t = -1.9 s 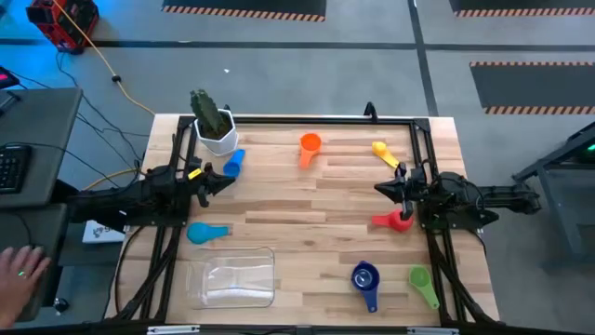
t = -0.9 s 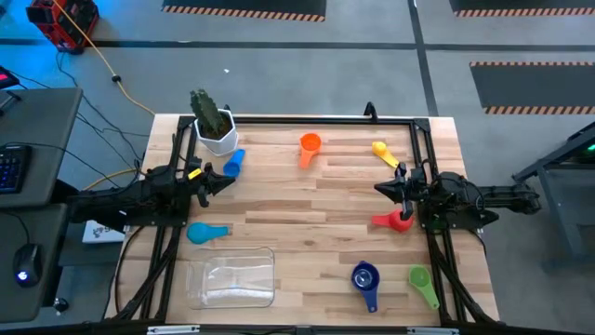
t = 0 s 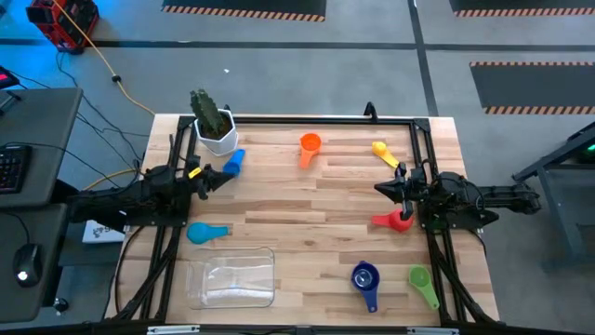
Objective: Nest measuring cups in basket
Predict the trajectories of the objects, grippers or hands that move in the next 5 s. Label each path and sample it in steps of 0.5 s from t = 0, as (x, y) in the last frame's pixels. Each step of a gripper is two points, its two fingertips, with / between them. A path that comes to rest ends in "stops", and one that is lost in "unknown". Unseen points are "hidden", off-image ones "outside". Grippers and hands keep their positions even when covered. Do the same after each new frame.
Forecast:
orange measuring cup: (309, 149) (309, 149) (309, 149) (309, 149) (309, 149) (309, 149) (300, 159) (289, 174) stops
robot's left gripper: (234, 174)/(234, 174) (248, 156)/(248, 156) (293, 157)/(297, 165) (314, 139)/(318, 144) (309, 144)/(309, 144) (304, 147)/(304, 147) (298, 161)/(298, 161) (291, 173)/(291, 173) (291, 152)/(291, 152) (286, 134)/(286, 134) (273, 136)/(273, 136)
robot's right gripper: (374, 187)/(374, 187) (374, 187)/(374, 187) (374, 187)/(374, 187) (374, 188)/(374, 188) (373, 188)/(373, 188) (373, 188)/(373, 188) (373, 188)/(373, 188) (373, 188)/(373, 188) (373, 188)/(373, 188) (375, 186)/(375, 186) (396, 145)/(396, 145)

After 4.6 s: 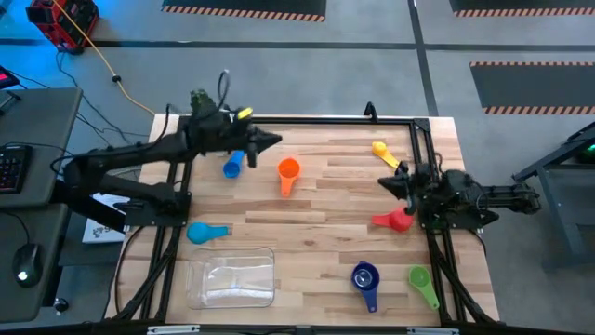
navy blue measuring cup: (366, 283) (366, 283) (366, 283) (366, 283) (366, 283) (366, 283) (366, 283) (366, 279) (349, 254) (334, 229) (331, 224)
robot's right gripper: (378, 179)/(378, 179) (390, 146)/(390, 146) (360, 205)/(364, 202) (366, 224)/(378, 219) (364, 225)/(376, 220) (357, 241)/(365, 233) (363, 281)/(363, 281) (357, 268)/(357, 268) (338, 242)/(338, 242) (327, 213)/(327, 213) (330, 204)/(330, 204)

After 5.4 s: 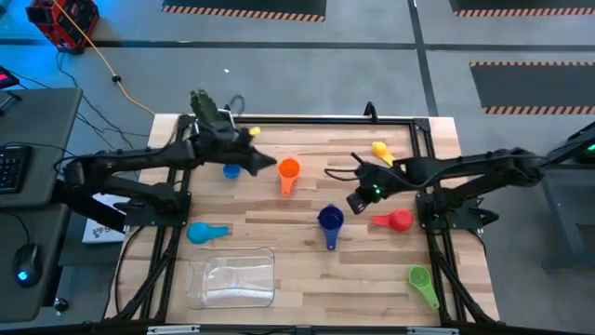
orange measuring cup: (288, 175) (291, 175) (293, 176) (296, 177) (302, 181) (305, 184) (304, 184) (316, 165) (335, 140) (338, 145) (338, 146)
robot's left gripper: (275, 164)/(277, 166) (277, 187)/(285, 189) (290, 191)/(297, 192) (298, 188)/(298, 188) (291, 188)/(291, 188) (288, 194)/(288, 194) (286, 196)/(286, 196) (281, 190)/(281, 190) (269, 165)/(269, 165) stops
robot's right gripper: (352, 199)/(352, 199) (351, 204)/(351, 204) (350, 202)/(350, 202) (350, 201)/(350, 201) (339, 189)/(341, 188) (320, 181)/(327, 177) (318, 195)/(322, 188) (320, 194)/(320, 193) (324, 186)/(324, 186) (334, 152)/(337, 149) (338, 158)/(343, 147)

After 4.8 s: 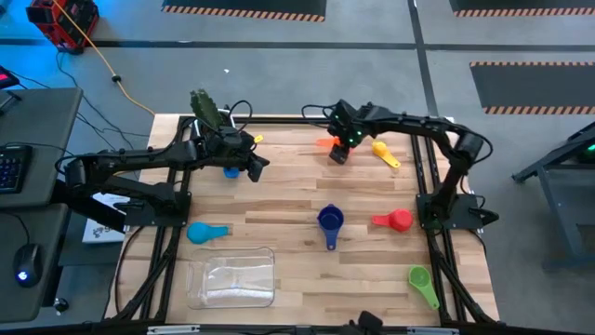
orange measuring cup: (338, 145) (338, 146) (342, 142) (336, 176) (329, 211) (326, 225) stops
robot's right gripper: (335, 154)/(340, 144) (341, 160)/(345, 151) (340, 158)/(340, 158) (349, 220)/(349, 220) (340, 220)/(340, 220) (340, 224)/(339, 224) (340, 226)/(339, 226) (336, 226)/(332, 224) (340, 219)/(333, 214) (354, 226)/(354, 226) (333, 218)/(333, 218)

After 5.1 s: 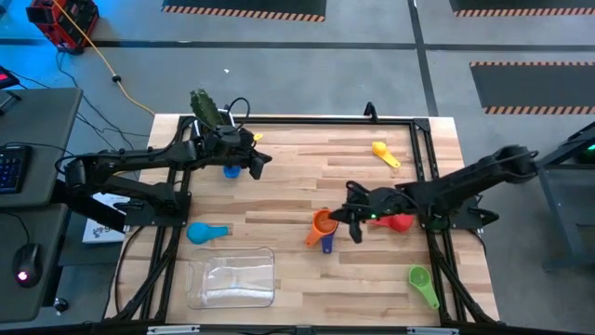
robot's left gripper: (271, 159)/(271, 159) (271, 158)/(271, 158) (271, 158)/(271, 158) (276, 168)/(276, 168) (287, 211)/(287, 211) (290, 220)/(290, 220) (287, 223)/(287, 223) (295, 232)/(295, 232) (301, 237)/(301, 237) (306, 234)/(306, 234) (310, 235)/(310, 235)
robot's right gripper: (328, 216)/(328, 216) (322, 219)/(322, 219) (327, 214)/(327, 214) (334, 212)/(334, 212) (346, 234)/(346, 234) (347, 237)/(347, 237) (344, 240)/(344, 240) (339, 239)/(339, 239) (339, 242)/(339, 242) (332, 239)/(332, 239) (330, 235)/(330, 235)

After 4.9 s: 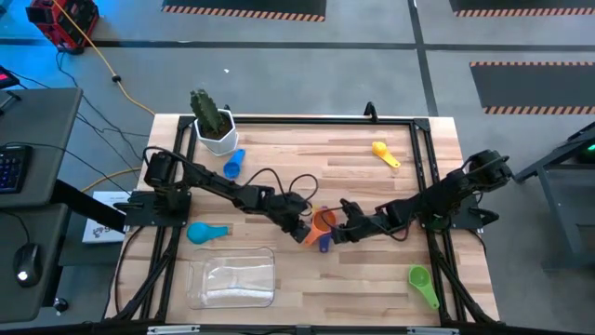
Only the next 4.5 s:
red measuring cup: (395, 220) (395, 220) (395, 220) (395, 220) (395, 220) (394, 220) (392, 219) (398, 215) (398, 213) (376, 206)
robot's left gripper: (308, 236)/(308, 236) (311, 233)/(311, 233) (311, 235)/(311, 235) (299, 218)/(299, 218) (293, 192)/(293, 192) stops
robot's right gripper: (331, 237)/(331, 237) (328, 235)/(328, 235) (325, 238)/(325, 238) (350, 232)/(350, 232) (365, 218)/(370, 217) (364, 220)/(375, 218) (365, 221)/(377, 219) (377, 218)/(380, 217) (380, 217)/(380, 217) (362, 208)/(362, 208)

